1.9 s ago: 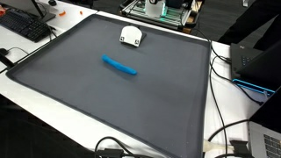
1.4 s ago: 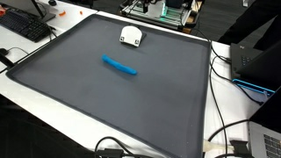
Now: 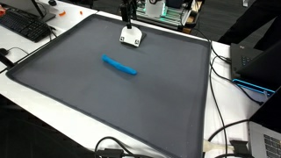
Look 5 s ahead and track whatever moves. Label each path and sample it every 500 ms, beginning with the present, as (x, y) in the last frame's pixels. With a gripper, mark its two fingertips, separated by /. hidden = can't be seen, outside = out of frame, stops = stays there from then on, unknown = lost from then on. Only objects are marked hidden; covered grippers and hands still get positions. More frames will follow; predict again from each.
white dough cutter: (131, 36) (131, 36) (131, 36) (131, 36) (131, 36) (130, 36) (129, 36) (126, 35) (124, 29) (125, 26) (128, 27)
gripper: (135, 21)/(130, 29) (136, 22)/(131, 30) (136, 26)/(131, 33) (135, 28)/(130, 35) (133, 31)/(129, 37) (132, 33)/(129, 37) (129, 36)/(129, 36) (126, 35)/(126, 36) (123, 30)/(123, 30) (122, 21)/(122, 21) (127, 23)/(127, 23)

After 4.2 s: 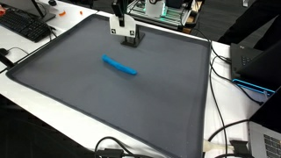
white dough cutter: (123, 26) (126, 26) (130, 29) (136, 40) (136, 45) (136, 47) (133, 53) (130, 62) (128, 65) (127, 68) (126, 70)
gripper: (123, 26)/(122, 26) (123, 19)/(123, 19) (131, 29)/(132, 29) (137, 41)/(137, 41) (136, 43)/(137, 43) (137, 45)/(137, 45) (133, 52)/(134, 52) (130, 59)/(131, 59) (128, 63)/(129, 63) (127, 65)/(128, 65) (127, 67)/(128, 67)

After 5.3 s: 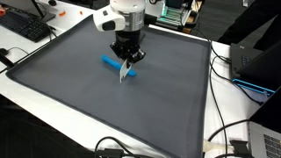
white dough cutter: (126, 70) (126, 71) (126, 71) (129, 69) (131, 68) (131, 68) (126, 64) (121, 63) (120, 64) (120, 65) (120, 66)
gripper: (127, 67)/(128, 67) (127, 68)/(128, 68) (127, 68)/(128, 68) (130, 65)/(131, 66) (133, 65)/(134, 65) (132, 64)/(133, 65) (127, 61)/(128, 61) (122, 60)/(123, 60) (121, 60)/(122, 61) (121, 62)/(121, 62) (121, 63)/(122, 63)

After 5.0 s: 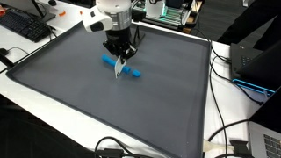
white dough cutter: (120, 66) (121, 67) (121, 67) (124, 66) (124, 64) (121, 62) (115, 58) (113, 59) (114, 60) stops
gripper: (121, 63)/(122, 63) (122, 64)/(123, 64) (122, 64)/(123, 64) (125, 63)/(126, 63) (126, 62)/(126, 62) (123, 58)/(123, 59) (115, 55)/(115, 55) (114, 56)/(115, 56) (115, 57)/(115, 58) (116, 58)/(116, 59) (116, 59)/(117, 59)

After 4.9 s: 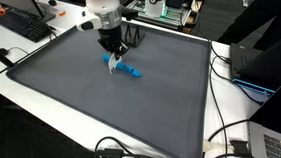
white dough cutter: (116, 61) (116, 61) (116, 61) (117, 61) (117, 61) (120, 59) (122, 58) (120, 55) (117, 52) (112, 51) (109, 53)
gripper: (116, 59)/(117, 59) (117, 59)/(117, 60) (116, 59)/(117, 59) (117, 59)/(118, 59) (117, 59)/(118, 59) (120, 57)/(121, 57) (122, 56)/(122, 56) (122, 54)/(123, 54) (118, 50)/(119, 50) (113, 49)/(113, 49) (110, 52)/(110, 52)

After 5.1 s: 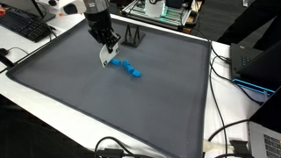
white dough cutter: (109, 54) (108, 56) (110, 58) (110, 58) (111, 58) (111, 57) (110, 53) (109, 41) (117, 31) (124, 28) (127, 28)
gripper: (109, 52)/(110, 52) (108, 54)/(109, 55) (110, 56)/(110, 56) (110, 57)/(111, 57) (112, 57)/(112, 57) (112, 57)/(113, 57) (109, 53)/(110, 53) (109, 40)/(110, 40) (118, 31)/(118, 31) (125, 28)/(125, 28) (128, 29)/(128, 29)

